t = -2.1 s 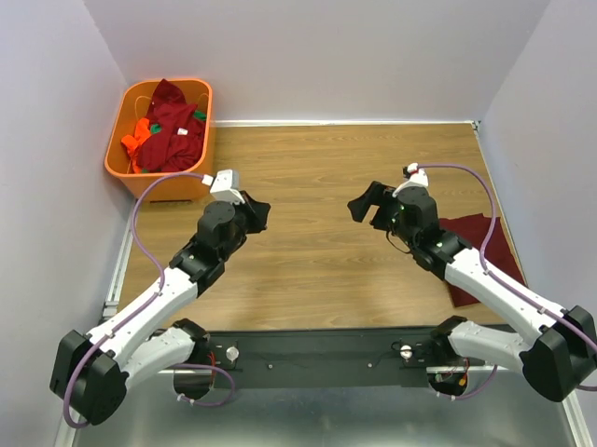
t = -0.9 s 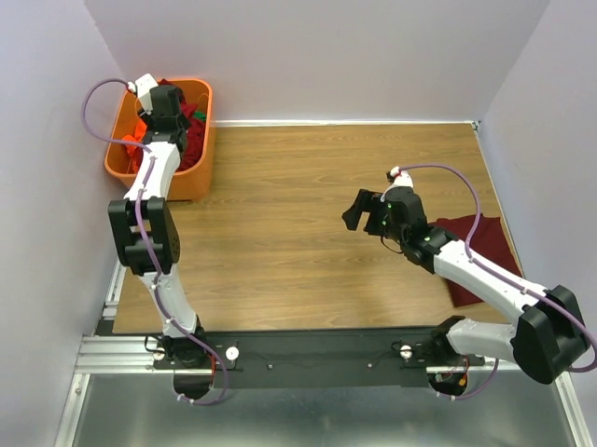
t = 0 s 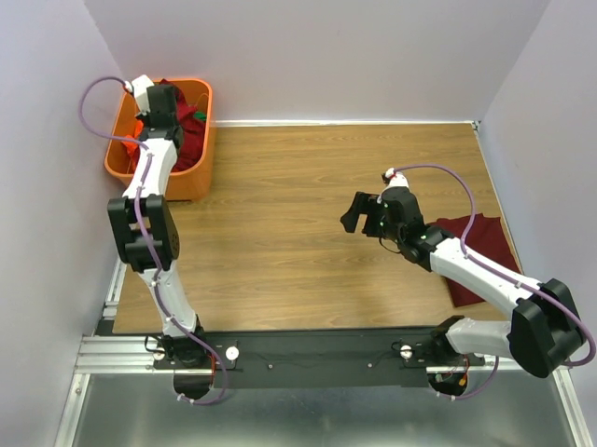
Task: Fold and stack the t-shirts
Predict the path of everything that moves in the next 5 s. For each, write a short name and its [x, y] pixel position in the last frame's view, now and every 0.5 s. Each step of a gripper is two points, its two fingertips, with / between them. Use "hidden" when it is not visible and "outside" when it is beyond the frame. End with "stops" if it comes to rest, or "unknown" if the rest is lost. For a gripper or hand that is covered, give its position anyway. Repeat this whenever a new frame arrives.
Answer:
red t-shirt: [172, 129] [175, 133] [185, 152] [194, 172] [305, 212] [340, 226] stops
robot's left gripper: [161, 129]/[161, 129] [129, 57]/[129, 57] outside outside [336, 125]/[336, 125] [346, 189]/[357, 192] [277, 230]/[286, 226] [261, 257]/[269, 253] [252, 262]/[260, 258] [261, 259]/[265, 257] [271, 256]/[271, 256]
robot's right gripper: [343, 218]/[369, 220] [341, 220]/[367, 222] [339, 219]/[365, 221] [339, 219]/[365, 221] [357, 199]/[382, 203] [365, 198]/[392, 205] [353, 217]/[376, 222] [345, 231]/[364, 234] [341, 234]/[359, 235] [341, 227]/[356, 229] [348, 227]/[349, 227]

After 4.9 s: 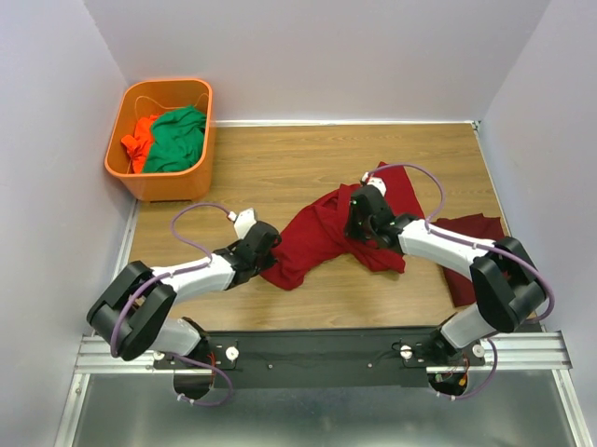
red t-shirt: [340, 226] [333, 221] [315, 161] [319, 171] [315, 170] [332, 146] [328, 179] [321, 216] [340, 210] stops
robot's left gripper: [271, 257]/[271, 257] [255, 205]/[255, 205] [181, 124]/[181, 124] [138, 105]/[138, 105] [174, 75]/[174, 75] [120, 86]/[120, 86] [117, 87]/[117, 87] [224, 102]/[224, 102] [221, 98]/[232, 92] [261, 202]/[267, 199] [267, 215]/[273, 211]
robot's right gripper: [346, 228]/[351, 229] [365, 199]/[365, 199] [449, 121]/[449, 121] [501, 96]/[501, 96] [454, 54]/[454, 54] [540, 81]/[540, 81] [522, 72]/[522, 72] [418, 95]/[421, 96] [409, 109]/[431, 123] [407, 187]/[428, 203] [427, 210]/[445, 232]

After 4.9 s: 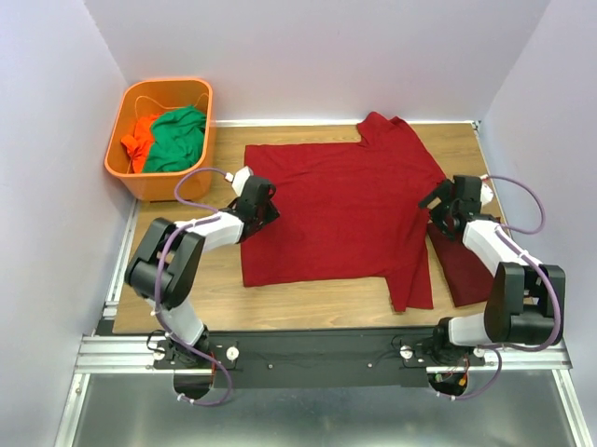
red t-shirt: [340, 210] [337, 209] [336, 209] [336, 209] [336, 209] [327, 208] stops
folded maroon t-shirt: [479, 260] [482, 262] [491, 267] stops
robot's left gripper: [269, 214]/[275, 210] [262, 209]/[267, 205] [252, 212]/[257, 208] [250, 209]/[254, 205] [251, 199]/[256, 195] [239, 197]/[244, 194] [244, 192]/[250, 189] [252, 171]/[259, 168] [237, 202]/[245, 198] [226, 246]/[234, 240] [223, 261]/[231, 254]
robot's right gripper: [422, 205]/[441, 226] [444, 214]/[456, 239] [454, 218]/[465, 243] [426, 208]/[442, 229] [417, 211]/[434, 233] [417, 218]/[433, 239] [417, 246]/[423, 254] [406, 246]/[413, 254] [411, 257]/[411, 257] [419, 266]/[419, 266] [429, 255]/[429, 256]

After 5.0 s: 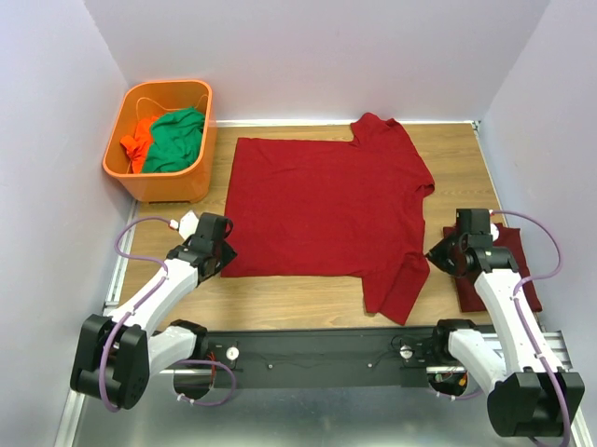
red t-shirt: [328, 210] [328, 210] [328, 210] [322, 211] [319, 212] [319, 212] [319, 212] [319, 212] [320, 209] [320, 182] [323, 162]
robot's left gripper: [223, 261]/[231, 254] [223, 271]/[230, 264] [229, 267]/[229, 267] [204, 256]/[204, 256] [206, 252]/[206, 252] [206, 247]/[206, 247] [206, 243]/[206, 243] [206, 243]/[206, 243] [206, 243]/[206, 243] [196, 190]/[196, 190] [172, 112]/[172, 112]
robot's right gripper: [429, 255]/[429, 256] [424, 251]/[435, 262] [424, 250]/[435, 262] [420, 261]/[430, 272] [416, 223]/[424, 231] [418, 239]/[425, 248] [407, 275]/[414, 284] [403, 273]/[409, 283] [408, 275]/[408, 275] [432, 200]/[432, 200] [478, 123]/[478, 123]

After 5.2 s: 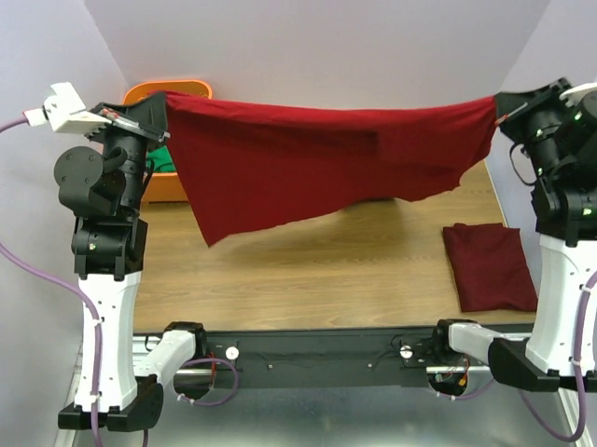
red t-shirt: [325, 158] [326, 142] [339, 76] [330, 155] [324, 186] [324, 190] [327, 189] [327, 186] stops
robot's left gripper: [160, 90]/[160, 90] [191, 16]/[191, 16] [178, 1]/[178, 1] [218, 151]/[218, 151] [215, 217]/[215, 217] [210, 224]/[210, 224] [219, 211]/[219, 211] [224, 197]/[224, 197] [225, 193]/[225, 193] [225, 189]/[225, 189] [228, 186]/[228, 186]
robot's right gripper: [500, 94]/[500, 94] [469, 34]/[469, 34] [500, 16]/[500, 16] [428, 182]/[428, 182] [414, 237]/[414, 237] [425, 243]/[425, 243] [423, 240]/[423, 240] [420, 227]/[420, 227] [423, 222]/[423, 222] stops

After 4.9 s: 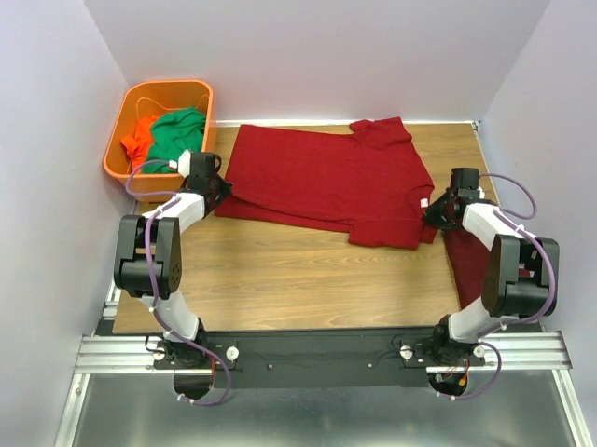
robot's left gripper: [228, 188]/[228, 188] [234, 179]/[238, 174] [238, 185]/[243, 182] [229, 209]/[233, 205] [230, 213]/[234, 209] [230, 208]/[234, 204] [241, 203]/[245, 199] [319, 229]/[327, 230] [352, 242]/[361, 245] stops
robot's right gripper: [424, 219]/[424, 219] [415, 208]/[431, 226] [403, 222]/[417, 236] [388, 245]/[396, 252] [391, 232]/[391, 232] [387, 213]/[387, 213] [394, 197]/[404, 204] [403, 229]/[414, 235] [408, 229]/[421, 237] [406, 221]/[418, 229] [406, 221]/[417, 228]

